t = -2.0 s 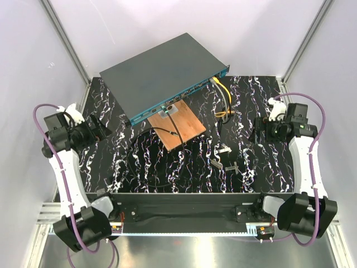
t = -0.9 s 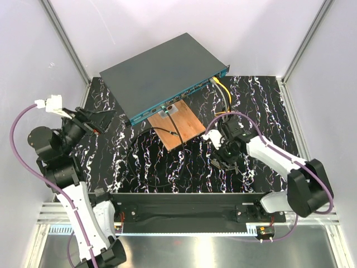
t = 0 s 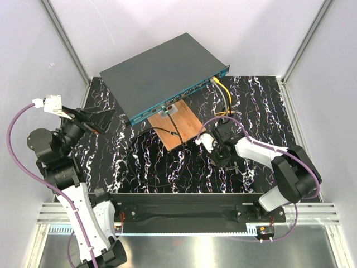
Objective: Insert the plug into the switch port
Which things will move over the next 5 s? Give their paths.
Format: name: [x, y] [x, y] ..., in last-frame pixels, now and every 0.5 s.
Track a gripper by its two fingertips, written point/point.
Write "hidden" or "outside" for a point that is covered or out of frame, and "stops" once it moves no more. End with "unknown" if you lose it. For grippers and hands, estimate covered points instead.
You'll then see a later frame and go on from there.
small silver transceiver plug: [216, 164] [211, 145] [207, 130] [200, 118] hidden hidden hidden [198, 126] [196, 127] [197, 125] [199, 122]
robot's left gripper: [99, 107]/[113, 108] [109, 103]/[123, 110] [159, 108]/[166, 117] [186, 116]/[194, 119] [191, 118]/[196, 118] [195, 119]/[198, 119] [198, 119]/[198, 119] [195, 123]/[195, 123] [194, 126]/[194, 126] stops
robot's right gripper: [218, 165]/[218, 164] [213, 148]/[214, 147] [215, 126]/[215, 124] [205, 123]/[206, 122] [202, 125]/[202, 123] [200, 123]/[201, 121] [197, 131]/[203, 111] [205, 136]/[211, 117] [195, 134]/[199, 122] [196, 129]/[198, 124] [197, 127]/[198, 125]

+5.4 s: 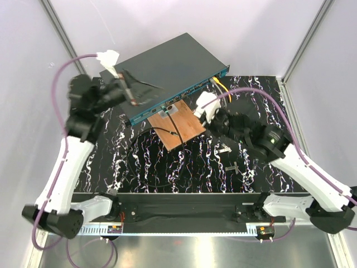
small silver transceiver plug: [201, 120] [205, 108] [202, 105] [199, 101] [196, 100] [194, 98] [193, 98] [192, 97] [191, 97] stops
robot's left gripper: [157, 89]/[163, 88] [108, 98]/[115, 90] [113, 113]/[119, 101] [118, 111]/[122, 99] [121, 111]/[124, 98] stops
robot's right gripper: [202, 119]/[203, 118] [209, 114]/[211, 113] [205, 113]/[206, 112] [200, 107]/[201, 106] [197, 107]/[199, 106] [195, 104]/[196, 103] [194, 105]/[196, 104] [193, 103]/[194, 103] stops

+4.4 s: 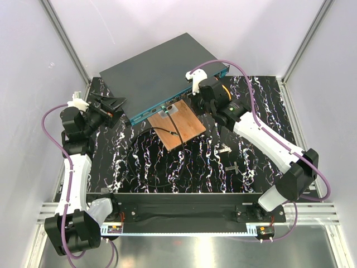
robot's right gripper: [193, 105]/[194, 104] [192, 103]/[193, 102] [191, 102]/[192, 101] [190, 100]/[191, 99] [188, 99]/[191, 97] [185, 102]/[194, 96] [194, 108]/[201, 103] [194, 102]/[196, 101] [192, 98]/[193, 98] [190, 96]/[191, 96] [190, 95]/[190, 95]

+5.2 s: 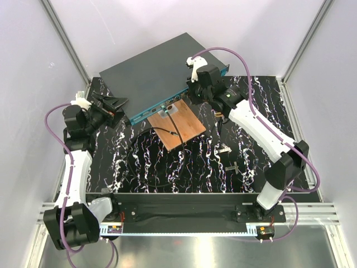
small silver transceiver plug: [224, 150] hidden hidden hidden [224, 150] [224, 150] [229, 131] [215, 87] [205, 85] [198, 84] [190, 108]
robot's left gripper: [124, 112]/[126, 99] [117, 107]/[121, 95] [114, 96]/[124, 94] [118, 99]/[130, 104] [120, 101]/[131, 105] [120, 99]/[131, 103] [118, 91]/[128, 95] [152, 83]/[166, 97] [185, 83]/[201, 100] [195, 89]/[195, 89] [180, 110]/[180, 110]
robot's right gripper: [189, 95]/[190, 95] [203, 132]/[214, 119] [225, 163]/[229, 151] [223, 152]/[224, 142] [220, 154]/[220, 146] [220, 153]/[220, 151] [223, 127]/[224, 125] [217, 75]/[218, 74] [201, 77]/[202, 76] [201, 81]/[203, 80] [206, 115]/[210, 104]

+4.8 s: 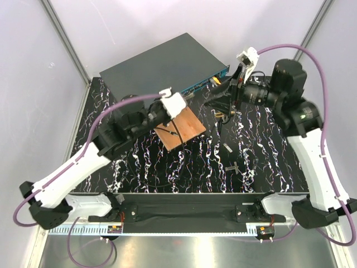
small silver transceiver plug: [188, 97] [194, 130] [195, 129] [195, 129] [195, 129] [201, 117] [204, 106] [201, 103] [197, 101] [196, 98] [196, 98]
robot's left gripper: [183, 101]/[183, 101] [187, 125]/[187, 125] [189, 123]/[189, 123] [189, 123]/[189, 123] [190, 125]/[190, 125] [169, 95]/[179, 116] [111, 103]/[124, 99] [117, 113]/[121, 103] [120, 110]/[121, 100] [121, 109]/[121, 103] [121, 109]/[121, 103]
robot's right gripper: [204, 102]/[210, 91] [204, 133]/[207, 124] [200, 142]/[204, 132] [200, 137]/[204, 128] [200, 135]/[200, 135] [206, 127]/[206, 127] [208, 112]/[208, 112] [205, 109]/[205, 109] [201, 108]/[202, 107] [200, 103]/[200, 103] [199, 105]/[199, 105]

